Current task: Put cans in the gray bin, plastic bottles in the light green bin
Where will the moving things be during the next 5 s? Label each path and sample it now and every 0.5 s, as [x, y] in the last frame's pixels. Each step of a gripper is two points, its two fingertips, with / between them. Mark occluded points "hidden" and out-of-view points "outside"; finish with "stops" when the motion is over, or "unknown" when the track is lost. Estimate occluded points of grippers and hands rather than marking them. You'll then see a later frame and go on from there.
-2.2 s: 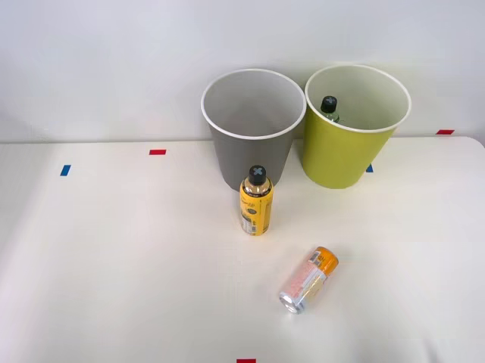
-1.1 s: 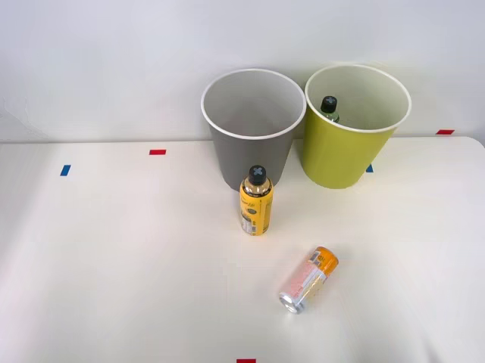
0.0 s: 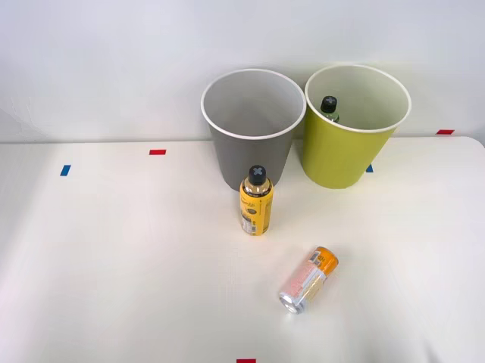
robot's right gripper: outside [383, 343]/[445, 348] [370, 314]/[418, 333] [346, 287]/[389, 306] [337, 279]/[373, 315] [319, 264]/[354, 303] [314, 263]/[352, 297] [305, 251]/[340, 287] [304, 248]/[340, 283] [305, 253]/[344, 285] [298, 253]/[332, 280]

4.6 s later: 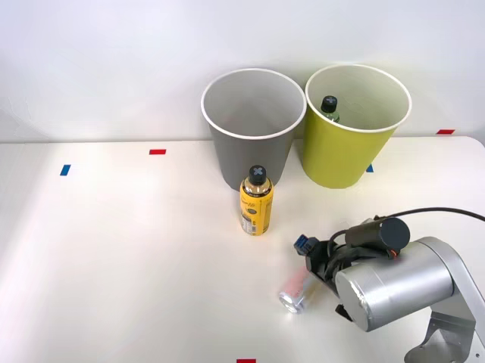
orange and pink drink can: [309, 280] [309, 280] [308, 277] [323, 254] [368, 222] [413, 185] [363, 123] [312, 64] [284, 55] [274, 62] hidden
robot's right gripper: [302, 253]/[341, 285] [300, 254]/[328, 276] [314, 259]/[315, 260] [327, 239]/[328, 239] [373, 202]/[374, 202] [424, 161]/[425, 162] [385, 81]/[386, 81] [312, 31]/[313, 32] [283, 30]/[284, 30] [262, 29]/[263, 29] [251, 32]/[254, 31]

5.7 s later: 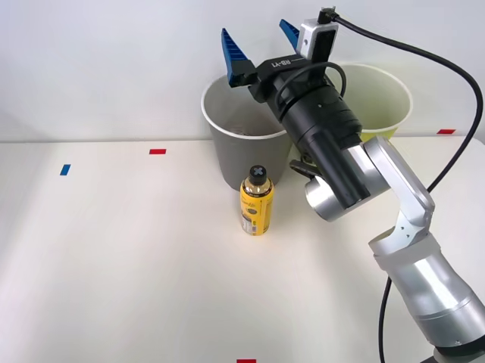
robot's right gripper: [227, 32]/[280, 23] [253, 40]/[305, 29] [342, 89]/[390, 86] [403, 146]/[447, 155] [423, 206]/[471, 216] [406, 273]/[470, 272] [394, 307]/[460, 308] [372, 313]/[437, 311] [356, 319]/[419, 312] [357, 324]/[420, 317] [357, 325]/[420, 318]

